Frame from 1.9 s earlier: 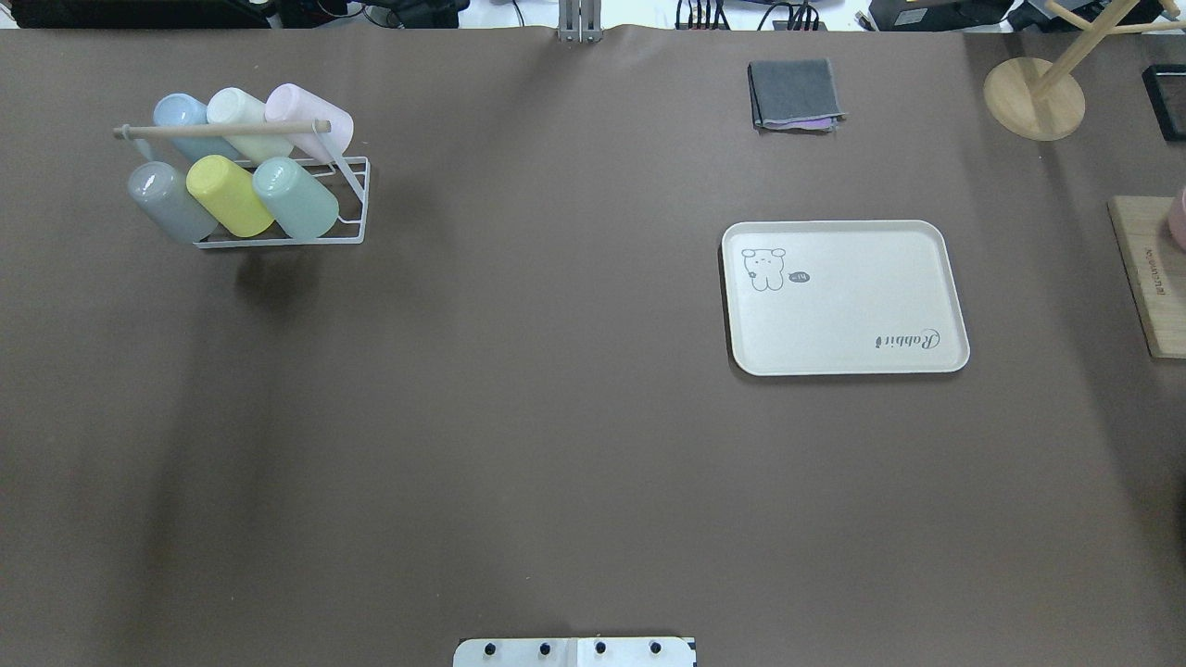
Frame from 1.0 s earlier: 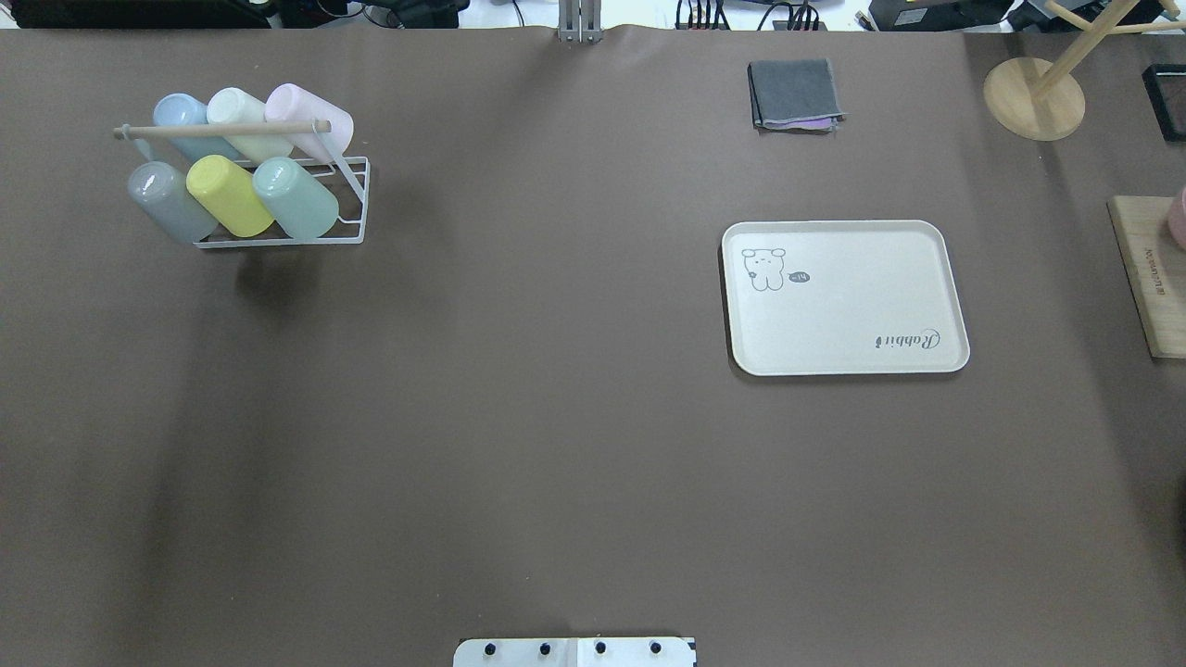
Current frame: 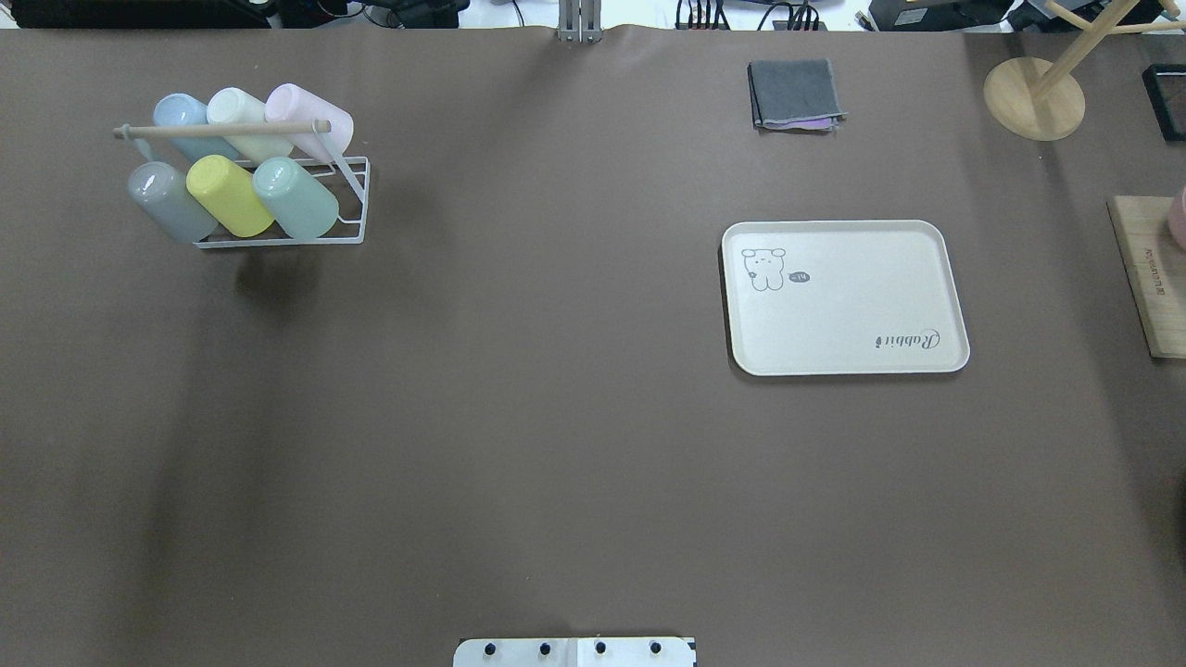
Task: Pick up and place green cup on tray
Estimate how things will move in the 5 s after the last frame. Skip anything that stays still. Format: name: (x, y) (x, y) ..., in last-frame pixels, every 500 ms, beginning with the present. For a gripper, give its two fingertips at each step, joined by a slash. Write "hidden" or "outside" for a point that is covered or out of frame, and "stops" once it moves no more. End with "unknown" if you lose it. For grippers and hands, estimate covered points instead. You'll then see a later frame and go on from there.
robot's left gripper: outside outside outside outside outside/(28, 140) (148, 185)/(244, 182) (235, 201)/(313, 244) (289, 201)/(317, 287) (308, 190)/(283, 268) (316, 185)/(260, 239) (301, 195)/(238, 238)
robot's right gripper: outside outside outside outside outside outside outside (1133, 297)/outside (1023, 276)/(1082, 275) (945, 252)/(1002, 251) (931, 258)/(987, 257)

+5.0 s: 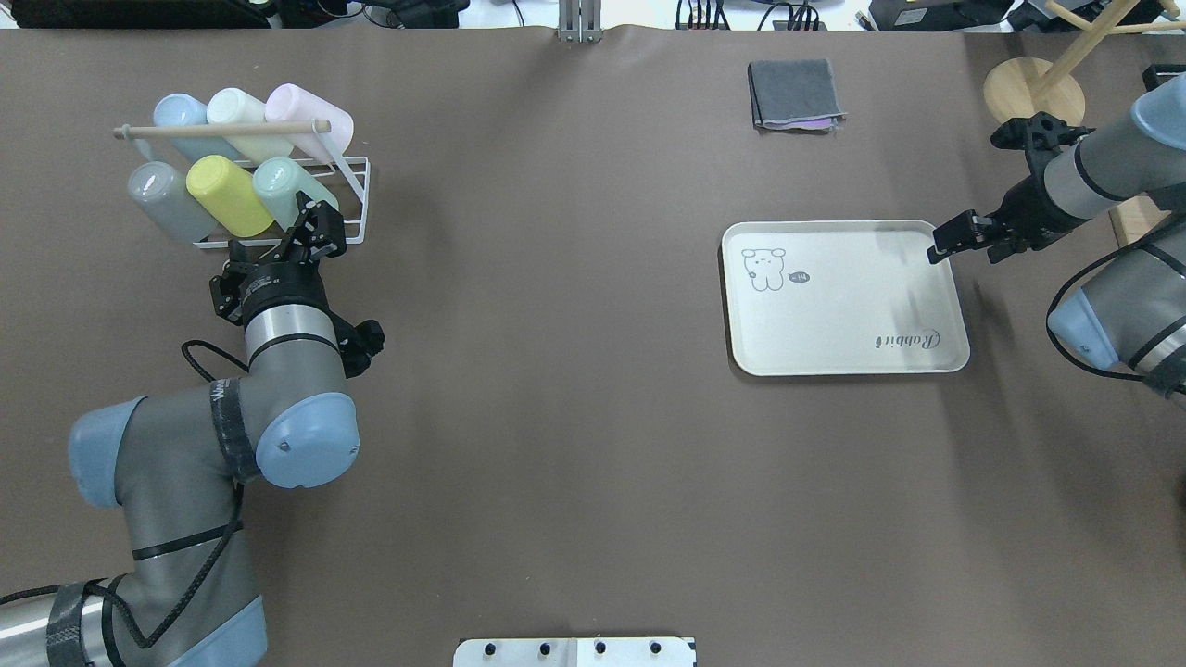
green cup: (295, 196) (295, 196) (295, 196) (295, 196) (295, 196) (294, 196) (289, 194) (287, 193) (286, 186) (280, 170) (274, 160)
white rabbit tray: (845, 298) (845, 298) (845, 298) (845, 300) (845, 305) (845, 309) (837, 305) (803, 285) (717, 278) (614, 290) (595, 324)
robot's left gripper: (303, 195)/(240, 238) (314, 214)/(243, 245) (326, 220)/(254, 246) (330, 209)/(259, 235) (331, 199)/(262, 225) (333, 178)/(265, 204) (322, 165)/(255, 190) (319, 159)/(251, 183) (318, 152)/(255, 175) (301, 129)/(250, 146) (297, 107)/(243, 121)
robot's right gripper: (932, 257)/(987, 256) (933, 265)/(985, 264) (933, 266)/(973, 265) (932, 272)/(962, 272) (933, 275)/(955, 274) (940, 274)/(943, 274) (934, 268)/(936, 268) (911, 253)/(914, 253) (834, 250)/(837, 250) (726, 272)/(729, 273) (688, 296)/(691, 296)

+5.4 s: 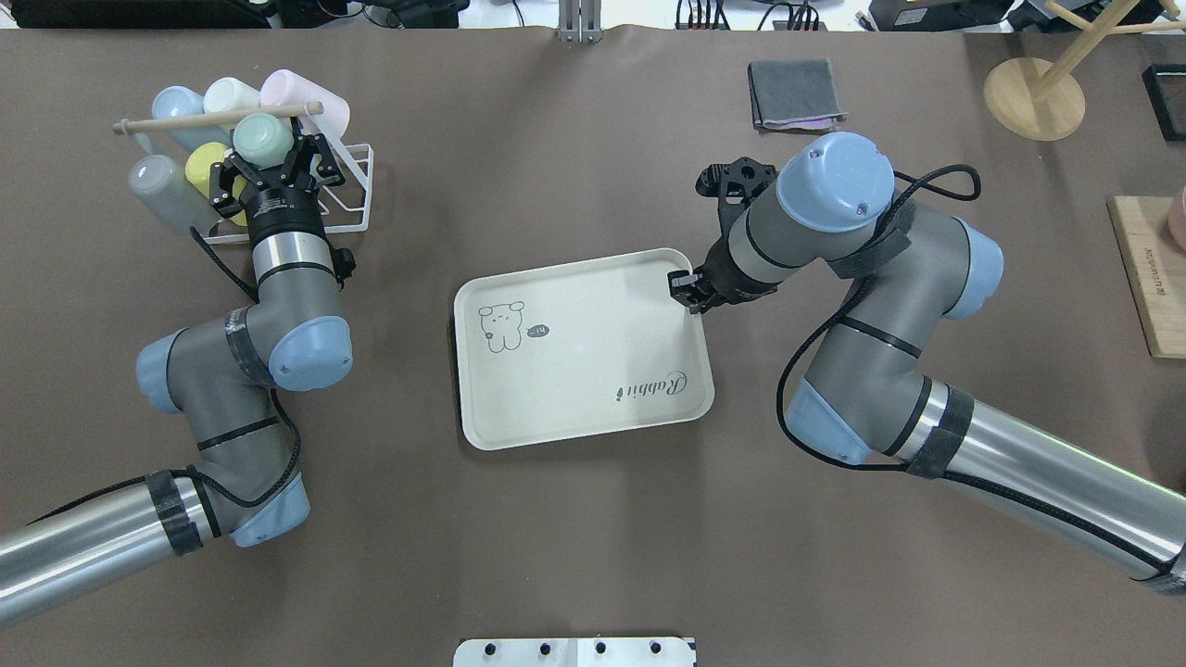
green cup: (269, 152) (274, 163) (277, 174) (276, 177) (278, 170) (275, 155) (238, 93) (315, 90) (400, 91) (469, 140) (517, 219)
robot's left gripper: (291, 112)/(238, 126) (293, 122)/(241, 135) (303, 139)/(252, 151) (300, 144)/(249, 156) (305, 136)/(252, 147) (306, 121)/(251, 132) (274, 55)/(214, 66) outside (393, 22)/(382, 72) (472, 105)/(491, 159) (553, 222)/(582, 265)
robot's right gripper: (694, 306)/(697, 306) (694, 306)/(696, 305) (688, 302)/(691, 302) (689, 300)/(692, 300) (692, 300)/(695, 300) (688, 300)/(701, 301) (689, 274)/(744, 278) (787, 221)/(854, 219) (973, 190)/(1041, 174) (1183, 218)/outside outside

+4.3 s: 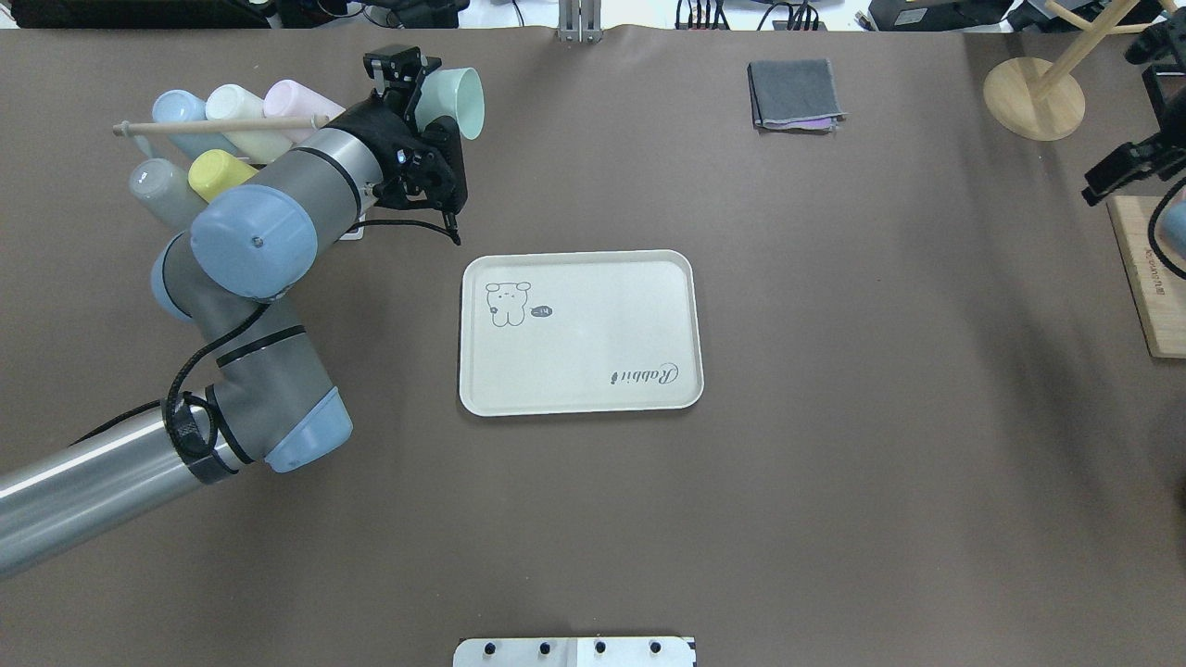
green cup: (447, 104) (495, 183) (544, 262) (570, 299) (574, 297) stops
robot's left gripper: (437, 60)/(444, 116) (519, 172)/(545, 220) (570, 266)/(599, 307) (572, 292)/(601, 330) (581, 284)/(613, 320) stops
robot's right gripper: (1089, 199)/(1157, 176) outside outside outside stops

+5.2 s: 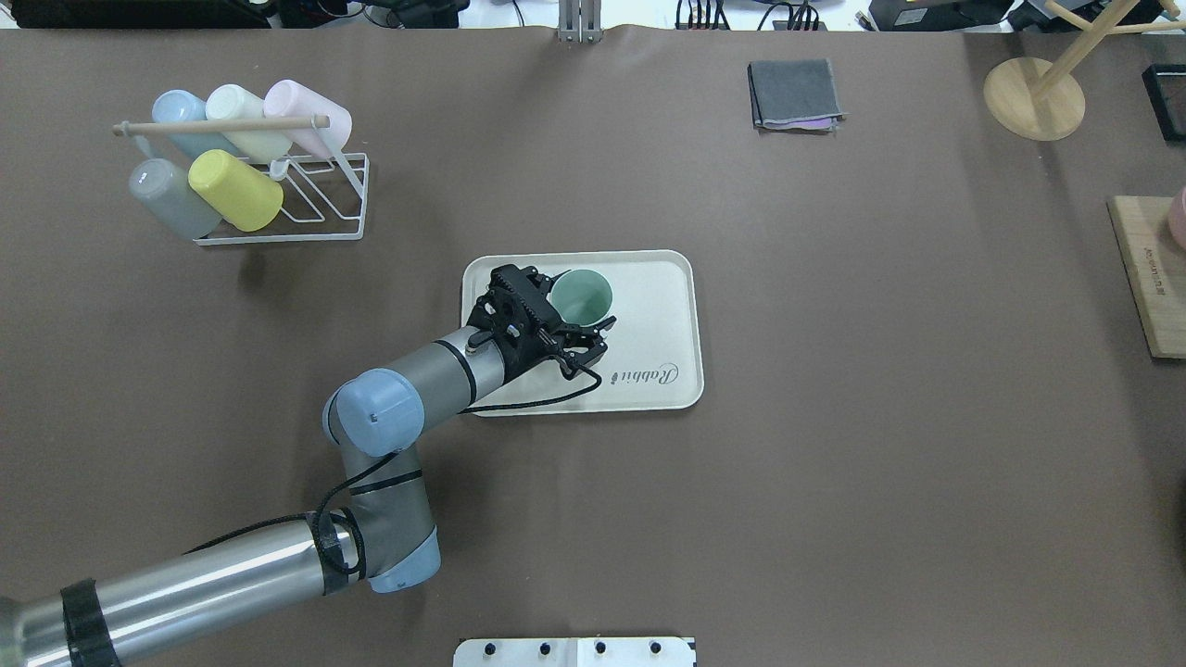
robot's left gripper: (574, 276)/(613, 318) (575, 269)/(615, 314) (547, 266)/(592, 317) (534, 267)/(578, 320) (550, 249)/(595, 307) (600, 191)/(659, 256) (389, 7)/(464, 66) outside outside outside outside

